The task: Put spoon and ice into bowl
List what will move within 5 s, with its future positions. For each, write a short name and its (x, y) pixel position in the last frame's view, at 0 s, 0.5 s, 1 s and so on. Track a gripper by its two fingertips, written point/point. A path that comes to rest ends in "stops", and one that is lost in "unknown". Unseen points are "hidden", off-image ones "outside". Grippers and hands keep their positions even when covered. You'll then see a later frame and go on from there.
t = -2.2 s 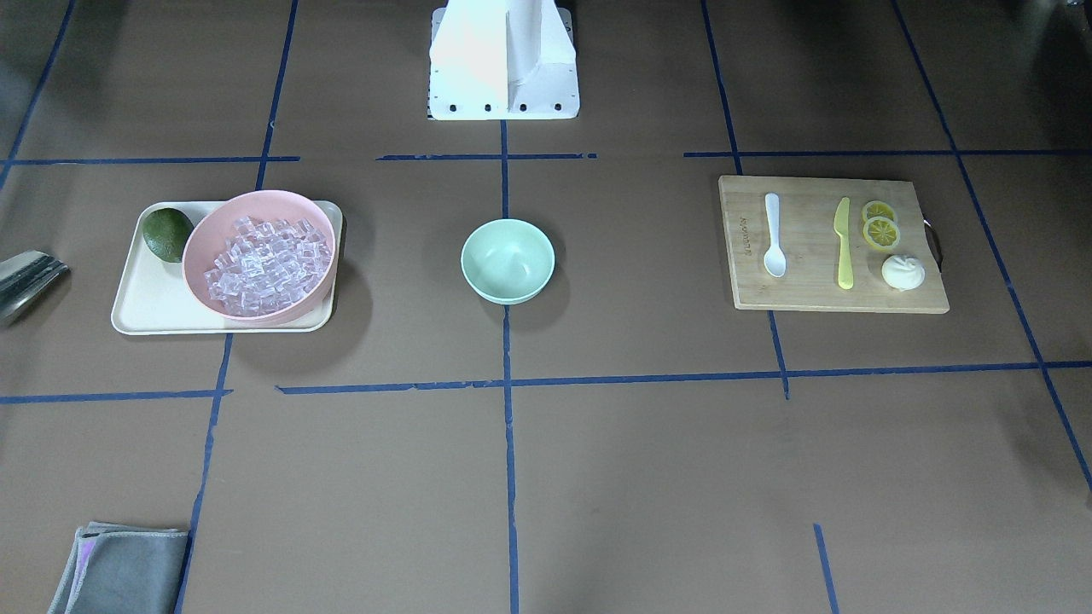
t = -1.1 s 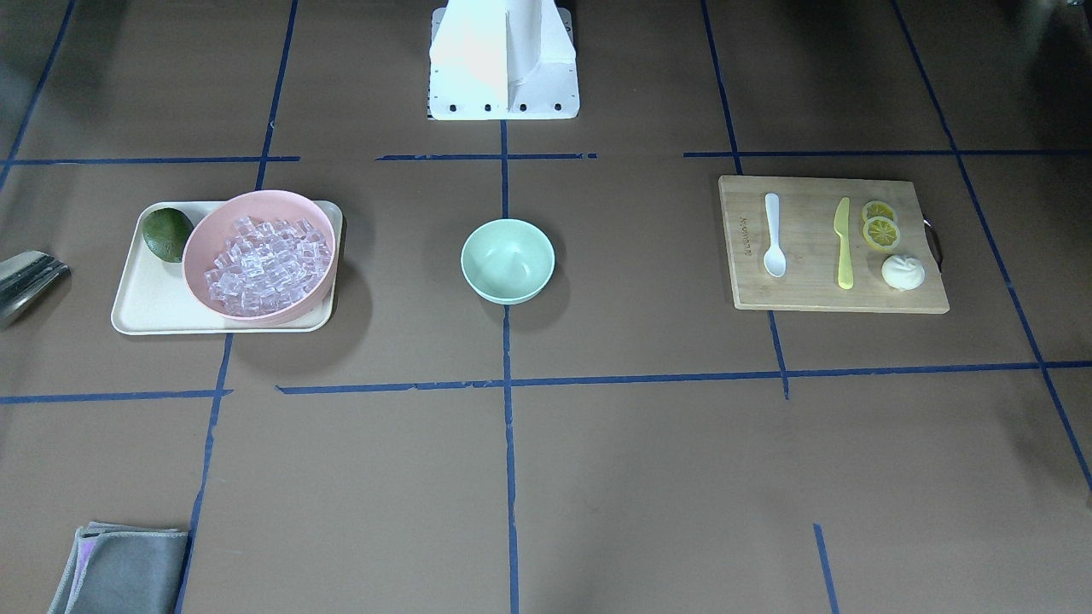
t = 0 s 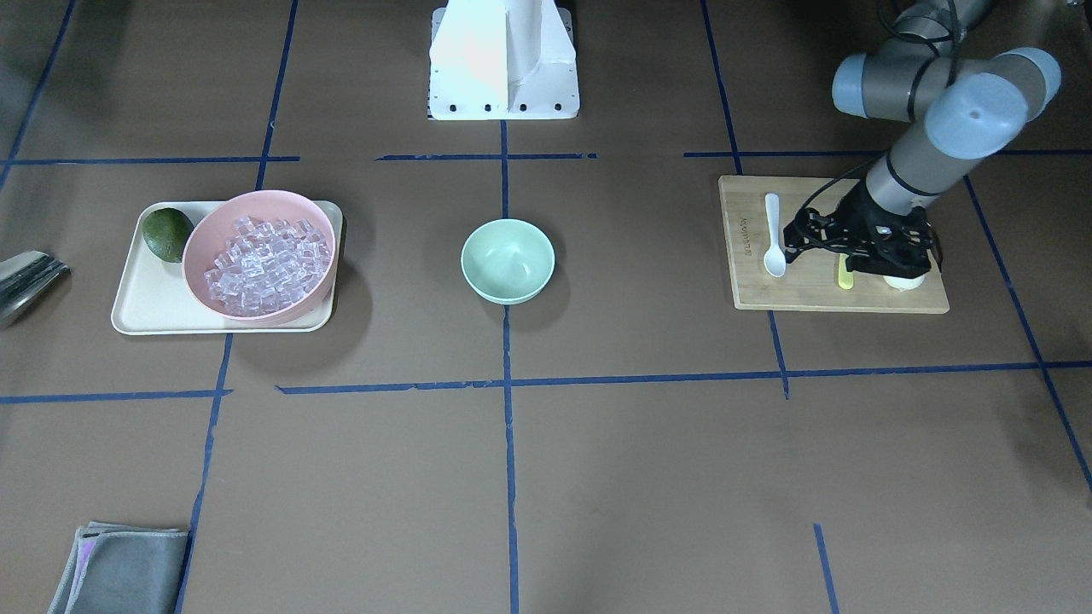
white plastic spoon: (773, 239) (773, 239) (772, 238) (771, 237) (763, 230) (689, 218) (616, 219) (562, 235) (507, 251) stops
robot's left gripper: (845, 267)/(789, 259) (806, 248)/(754, 241) (791, 243)/(746, 235) (775, 242)/(762, 240) (767, 235)/(758, 233) (681, 222)/(672, 220) (553, 213)/(544, 211) (500, 237)/(491, 234) (516, 245)/(479, 234) (570, 252)/(525, 239) (726, 274)/(679, 264)
robot's right gripper: outside outside outside outside outside outside outside outside outside outside (159, 277)/(96, 281)

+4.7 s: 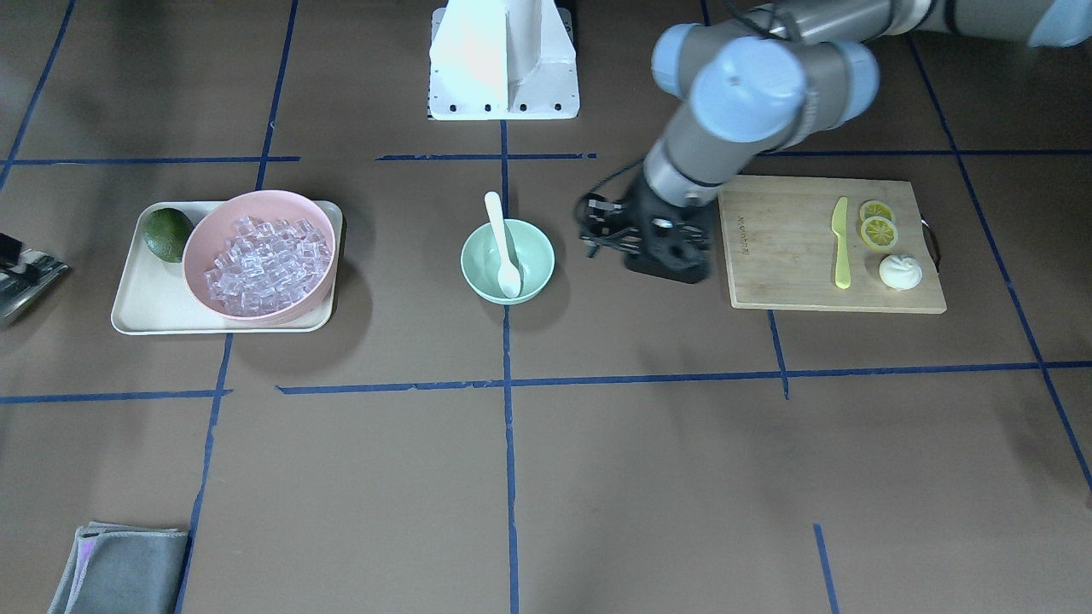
clear ice cube: (285, 252) (285, 252) (285, 252) (285, 252) (287, 252) (303, 247) (320, 243) (341, 239) (449, 248) (502, 270) (514, 283)
robot's left gripper: (639, 263)/(593, 252) (766, 278)/(718, 267) (783, 282)/(734, 271) (784, 281)/(734, 270) (784, 280)/(733, 268) (785, 278)/(734, 267) (786, 278)/(733, 266) (786, 277)/(733, 266) (787, 277)/(732, 265) (790, 272)/(735, 260) (794, 270)/(739, 257)
robot's right gripper: (38, 277)/outside (244, 265)/(180, 265) (294, 254)/(229, 260) (292, 255)/(228, 264) (287, 258)/(229, 265) (282, 262)/(244, 267) (275, 264)/(257, 267) (353, 240)/(335, 243) (471, 245)/(455, 246) (518, 270)/(501, 271) (525, 261)/(469, 264)

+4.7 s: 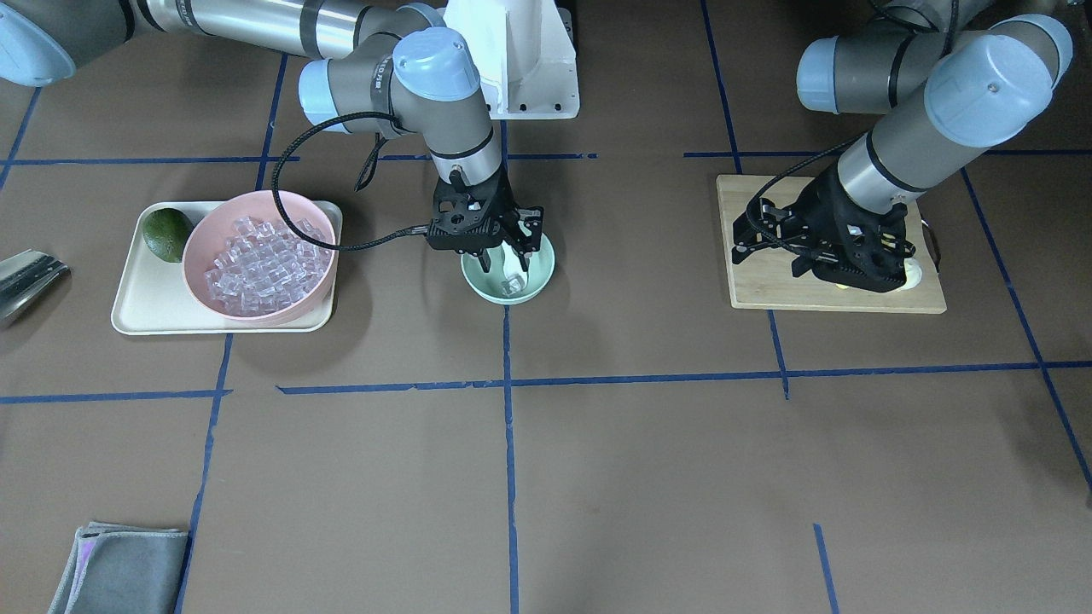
robot's left gripper: (791, 270)/(736, 258) (807, 270)/(753, 258) (913, 284)/(858, 267) (1087, 300)/(1026, 280) outside outside/(1087, 261) outside/(1081, 231) outside/(1079, 201) outside/(1084, 197) outside/(1083, 192) outside/(1080, 189)
robot's right gripper: (528, 273)/(494, 273) (474, 249)/(412, 254) (201, 234)/(136, 243) outside outside outside outside stops

